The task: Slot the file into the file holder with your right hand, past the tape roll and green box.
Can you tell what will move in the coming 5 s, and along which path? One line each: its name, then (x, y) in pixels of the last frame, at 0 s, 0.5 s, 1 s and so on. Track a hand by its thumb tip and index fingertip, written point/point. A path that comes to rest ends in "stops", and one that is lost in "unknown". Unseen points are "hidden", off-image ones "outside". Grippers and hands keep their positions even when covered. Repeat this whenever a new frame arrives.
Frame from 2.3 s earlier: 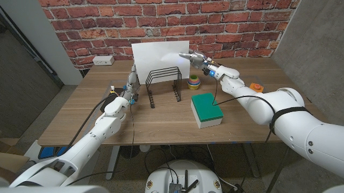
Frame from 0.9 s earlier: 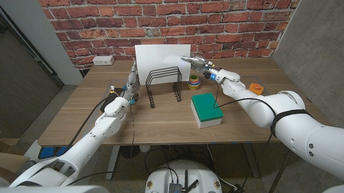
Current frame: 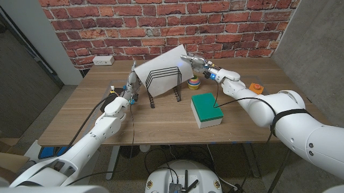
right robot hand: (181, 56)/(181, 55) (181, 54)/(180, 52) (183, 52)/(177, 51) (183, 51)/(178, 50) (184, 54)/(182, 48) (186, 60)/(185, 48) (187, 63)/(185, 51) (188, 64)/(186, 53) stops

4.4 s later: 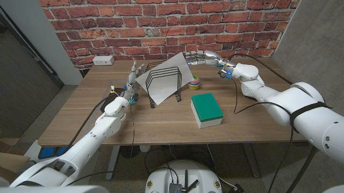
robot's right hand: (188, 61) (187, 63) (186, 64) (184, 65) (183, 64) (182, 64) (181, 65) (181, 65) (181, 64) (182, 63) (183, 61)

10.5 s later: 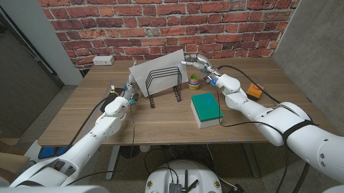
right robot hand: (181, 63)/(183, 57) (181, 65)/(181, 57) (181, 65)/(178, 58) (181, 66)/(178, 58) (182, 66)/(179, 58) (184, 66)/(181, 58) (187, 66)/(183, 57) (189, 66)/(187, 57) (190, 65)/(191, 56) (194, 65)/(195, 55) (198, 64)/(199, 54)

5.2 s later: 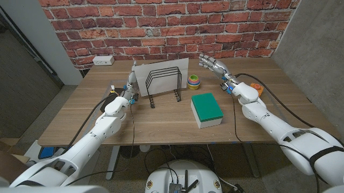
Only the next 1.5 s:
right robot hand: (199, 64)/(201, 54) (205, 66)/(207, 57) (207, 68)/(210, 58) (210, 70)/(212, 61)

